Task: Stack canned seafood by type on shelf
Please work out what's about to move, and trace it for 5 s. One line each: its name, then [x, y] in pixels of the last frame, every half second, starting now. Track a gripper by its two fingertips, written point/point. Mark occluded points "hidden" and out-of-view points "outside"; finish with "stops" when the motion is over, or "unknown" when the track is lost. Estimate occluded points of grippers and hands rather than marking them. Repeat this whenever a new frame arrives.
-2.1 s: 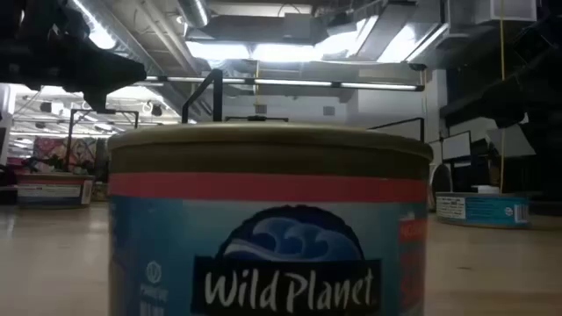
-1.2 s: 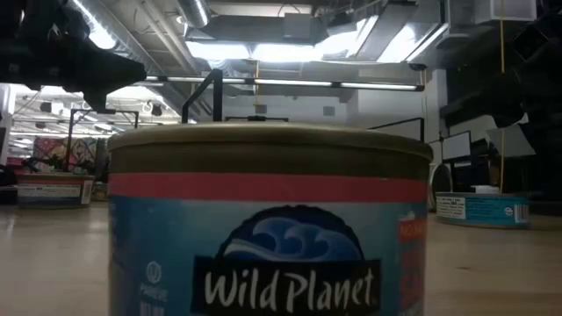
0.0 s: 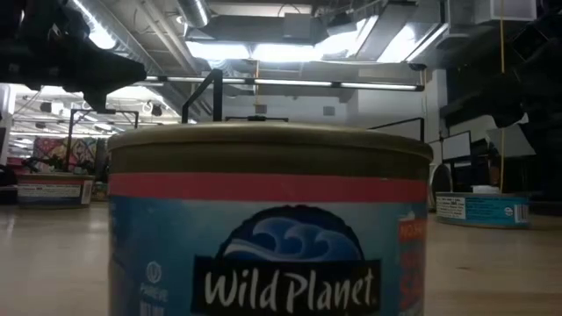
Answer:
robot's left gripper: [147, 75]/[145, 69] [148, 44]/[145, 38] outside [293, 10]/[292, 3] [327, 74]/[313, 82] [323, 112]/[309, 123] [309, 132]/[291, 144] [314, 147]/[299, 161] [314, 147]/[310, 152] [323, 140]/[323, 140] [325, 139]/[325, 139]
robot's right gripper: [483, 86]/[463, 102] [483, 86]/[463, 102] [483, 85]/[463, 102] [483, 85]/[463, 102] [478, 54]/[457, 74] [449, 44]/[431, 53] [400, 66]/[383, 57] [402, 104]/[379, 87] [415, 118]/[387, 100] [423, 119]/[391, 100] [409, 116]/[385, 101]

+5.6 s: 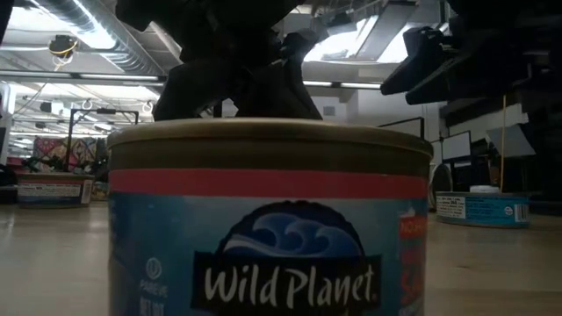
robot's left gripper: [326, 136]/[326, 136] [336, 126]/[336, 126] [353, 105]/[353, 105] [353, 105]/[353, 105] [358, 99]/[358, 99] [362, 93]/[362, 93] [368, 83]/[368, 83] [382, 47]/[386, 47] [370, 60]/[364, 58] [368, 62]/[352, 69] [376, 53]/[361, 61]
robot's right gripper: [406, 95]/[381, 88] [435, 129]/[400, 112] [429, 124]/[395, 106] [406, 131]/[384, 110] [380, 144]/[363, 122] [386, 170]/[362, 146] [385, 175]/[362, 151] stops

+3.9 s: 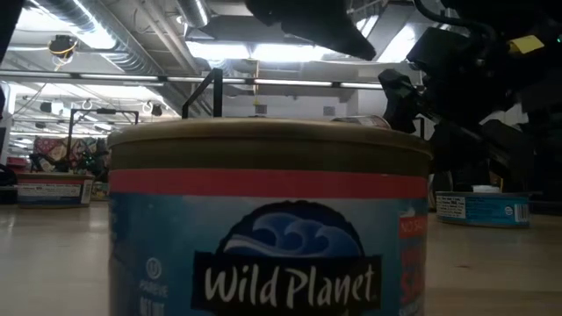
robot's left gripper: [373, 56]/[368, 53] [368, 62]/[352, 70] [375, 54]/[359, 61] [379, 43]/[369, 51] [388, 29]/[380, 37] [393, 47]/[384, 59] [366, 87]/[340, 108] [368, 108]/[335, 133] [368, 108]/[336, 134] [365, 110]/[334, 134] [367, 108]/[339, 131]

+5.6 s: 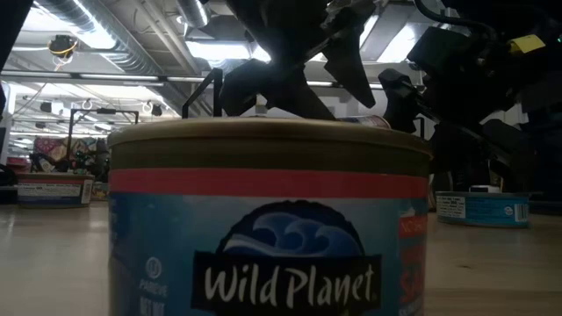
blue can with red stripe: [359, 146] [359, 146] [359, 146] [359, 146] [359, 146] [359, 146] [359, 146] [359, 146] [358, 144] [358, 136] [367, 121]
robot's left gripper: [370, 105]/[339, 131] [374, 102]/[338, 132] [379, 98]/[330, 139] [377, 100]/[332, 137] [376, 100]/[334, 136] [373, 105]/[333, 140] [377, 118]/[334, 150] [379, 126]/[336, 159] [371, 134]/[334, 160] [359, 142]/[337, 158] [372, 116]/[358, 135]
robot's right gripper: [385, 175]/[362, 151] [385, 175]/[362, 151] [385, 175]/[362, 151] [385, 175]/[362, 151] [385, 175]/[362, 151] [385, 175]/[362, 151] [385, 175]/[362, 151] [387, 177]/[363, 153] [384, 175]/[362, 151] [385, 136]/[366, 116] [388, 72]/[378, 60]

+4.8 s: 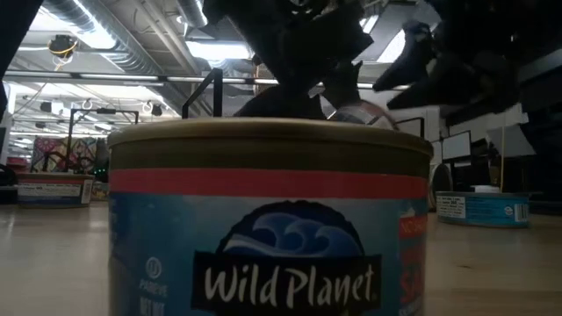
blue can with red stripe: [362, 132] [376, 105] [364, 114] hidden hidden hidden hidden hidden hidden hidden hidden
robot's left gripper: [366, 130]/[348, 148] [376, 96]/[370, 115] [366, 105]/[366, 120] [363, 148]/[361, 164] [361, 149]/[359, 168] [351, 155]/[352, 174] [349, 151]/[349, 170] [348, 157]/[344, 175] [349, 152]/[346, 170] [346, 86]/[351, 96] [306, 27]/[312, 20]
robot's right gripper: [387, 100]/[374, 84] [395, 34]/[387, 28] outside [411, 4]/[403, 4] [411, 6]/[403, 5] [413, 20]/[405, 18] [418, 38]/[409, 37] [425, 55]/[416, 54] [434, 79]/[425, 76] [421, 101]/[416, 101] [424, 113]/[415, 111]

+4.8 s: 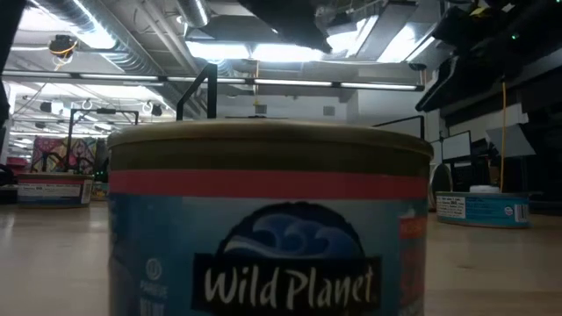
greenish can with silver lid: [436, 187] [436, 187] [436, 187] [437, 187] [440, 186] [440, 180] [427, 151] hidden hidden hidden hidden
robot's left gripper: [321, 47]/[329, 49] [297, 29]/[300, 20] [292, 52]/[295, 44] [293, 51]/[295, 44] [293, 51]/[295, 44] [293, 51]/[295, 43] [293, 34]/[293, 25] [285, 7]/outside [280, 3]/outside stops
robot's right gripper: [424, 106]/[416, 107] [437, 146]/[421, 138] [442, 161]/[419, 152] [440, 170]/[416, 161] [444, 177]/[422, 169] [452, 175]/[438, 171] [439, 138]/[423, 136] [352, 112]/[342, 104] [329, 141]/[321, 130] [329, 153]/[321, 143] [334, 162]/[317, 141]

